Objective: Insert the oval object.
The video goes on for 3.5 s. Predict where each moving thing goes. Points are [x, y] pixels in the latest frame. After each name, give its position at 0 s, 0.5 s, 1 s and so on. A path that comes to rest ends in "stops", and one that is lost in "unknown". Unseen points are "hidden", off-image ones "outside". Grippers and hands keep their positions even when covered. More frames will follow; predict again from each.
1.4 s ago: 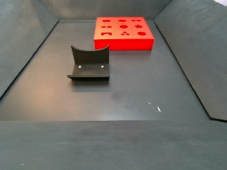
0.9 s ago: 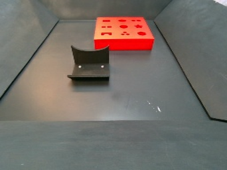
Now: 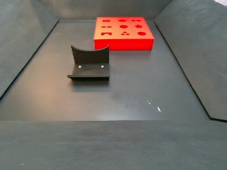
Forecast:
brown oval peg: hidden [121, 2] [122, 4] [122, 5] [121, 7] [121, 8] [122, 9] [122, 10]

